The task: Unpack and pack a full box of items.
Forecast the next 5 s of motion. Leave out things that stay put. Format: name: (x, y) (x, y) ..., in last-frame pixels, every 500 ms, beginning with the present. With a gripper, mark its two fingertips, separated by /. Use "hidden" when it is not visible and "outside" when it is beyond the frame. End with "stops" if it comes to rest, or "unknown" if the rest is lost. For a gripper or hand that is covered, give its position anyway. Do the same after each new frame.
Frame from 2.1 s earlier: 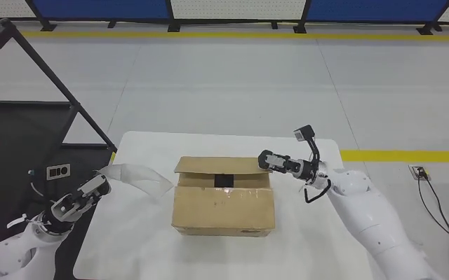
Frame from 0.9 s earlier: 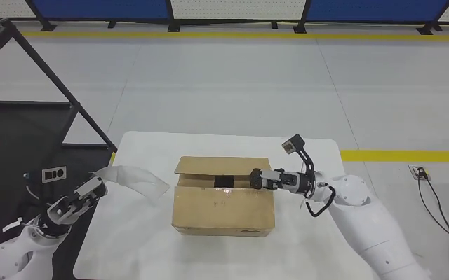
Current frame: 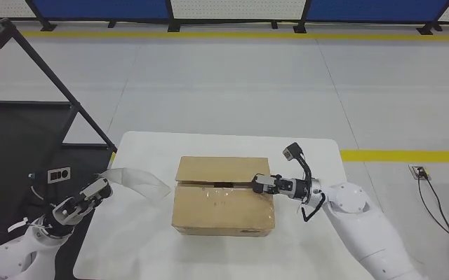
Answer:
clear tape strip: (138, 182) (136, 182) (131, 181) (135, 182) (151, 183) (177, 189) (186, 190) (194, 187) (204, 183) (202, 181) (197, 179)
robot's left gripper: (107, 179)/(107, 179) (104, 179)/(104, 179) (98, 178)/(98, 178) (103, 177)/(102, 178) (123, 179)/(123, 179) (158, 184)/(158, 184) (167, 184)/(167, 184) (160, 177)/(157, 179) (156, 173)/(144, 178) (173, 172)/(171, 198) (186, 172)/(188, 180)
robot's right gripper: (257, 178)/(253, 182) (244, 187)/(244, 187) (247, 179)/(251, 188) (245, 185)/(246, 183) (239, 187)/(244, 172) (210, 211)/(219, 178) (198, 191)/(200, 185) (209, 176)/(209, 176) (217, 171)/(218, 171) (209, 168)/(209, 168) (208, 170)/(208, 170)

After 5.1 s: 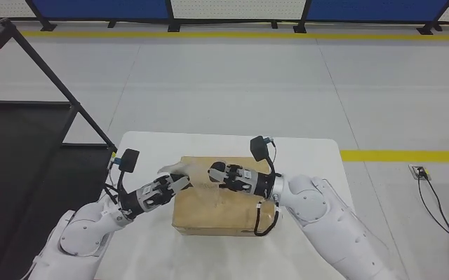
clear tape strip: (196, 179) (199, 178) (205, 172) (204, 153) (217, 153) (217, 161) (207, 173) (193, 187) (188, 194) (191, 194) (193, 200)
robot's left gripper: (188, 174)/(189, 179) (190, 176)/(191, 176) (184, 167)/(184, 167) (172, 159)/(172, 159) (170, 166)/(170, 175) (154, 175)/(153, 179) (162, 179)/(161, 182) (184, 189)/(170, 178) (190, 194)/(182, 183) (184, 193)/(182, 191) (186, 214)/(169, 192)
robot's right gripper: (208, 171)/(208, 170) (209, 170)/(209, 170) (221, 163)/(221, 163) (237, 158)/(237, 158) (244, 155)/(244, 155) (240, 162)/(240, 161) (242, 162)/(242, 161) (216, 182)/(216, 181) (213, 186)/(213, 185) (221, 185)/(221, 184) (226, 190)/(226, 190)

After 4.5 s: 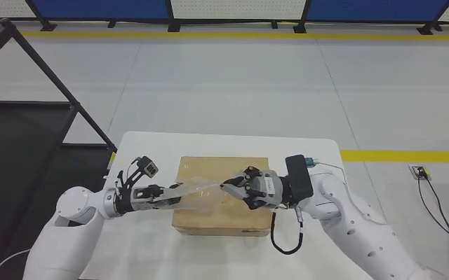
clear tape strip: (191, 194) (193, 200) (195, 207) (196, 208) (199, 190) (203, 168) (206, 164) (206, 176) (206, 186) (205, 188) (205, 190)
robot's left gripper: (184, 193)/(182, 191) (186, 214)/(169, 192) (184, 214)/(165, 186) (182, 206)/(179, 201) (172, 194)/(172, 194) (169, 179)/(168, 179) (167, 171)/(166, 170) (167, 171)/(167, 171) (176, 169)/(176, 169) (174, 176)/(174, 176) (167, 182)/(167, 182)
robot's right gripper: (221, 185)/(221, 184) (226, 190)/(226, 190) (222, 199)/(222, 199) (225, 199)/(225, 198) (230, 200)/(228, 183) (243, 217)/(241, 149) (233, 204)/(244, 144) (238, 195)/(256, 141) (250, 194)/(263, 145) (231, 193)/(253, 147) (222, 182)/(255, 148)

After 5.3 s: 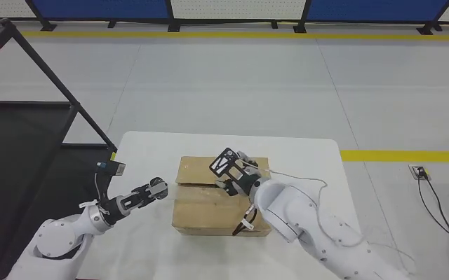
clear tape strip: (204, 191) (204, 191) (201, 188) (207, 185) (214, 184) (216, 181) (217, 183) stops
robot's left gripper: (167, 183)/(167, 183) (169, 183)/(169, 183) (161, 178)/(161, 178) (157, 172)/(157, 173) (157, 170)/(157, 170) (155, 170)/(155, 170) (158, 174)/(158, 174) (164, 177)/(164, 176) (167, 179)/(167, 178) stops
robot's right gripper: (214, 186)/(244, 154) (220, 169)/(221, 168) (225, 158)/(225, 158) (248, 154)/(249, 153) (269, 163)/(270, 163) (275, 169)/(276, 169) (274, 176)/(275, 176) (275, 177)/(275, 176) (272, 174)/(272, 174) (272, 171)/(272, 171) (269, 170)/(270, 170)

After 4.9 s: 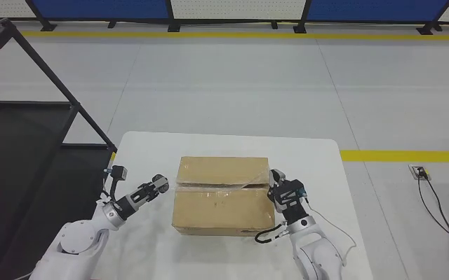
robot's left gripper: (167, 178)/(167, 177) (167, 179)/(167, 176) (165, 178)/(165, 175) (164, 179)/(164, 176) (157, 170)/(155, 168) (176, 173)/(177, 172) (187, 176)/(188, 176) stops

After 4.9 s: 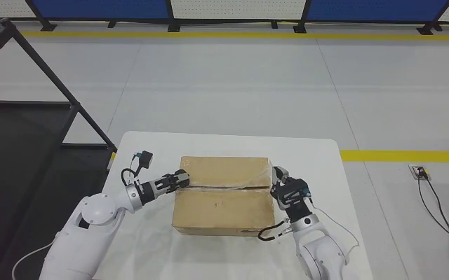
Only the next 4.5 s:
robot's left gripper: (189, 175)/(190, 174) (189, 175)/(190, 174) (190, 175)/(190, 175) (190, 175)/(190, 175) (190, 175)/(190, 175) (190, 175)/(190, 175) (189, 175)/(189, 175) (184, 172)/(184, 172) (180, 173)/(180, 173) (166, 171)/(166, 171)
robot's right gripper: (272, 167)/(272, 167) (270, 171)/(279, 167) (273, 172)/(284, 168) (263, 168)/(273, 163) (239, 182)/(240, 182) (248, 181)/(248, 181) (254, 177)/(254, 177) (261, 178)/(261, 178) (256, 179)/(256, 179) (232, 181)/(233, 181)

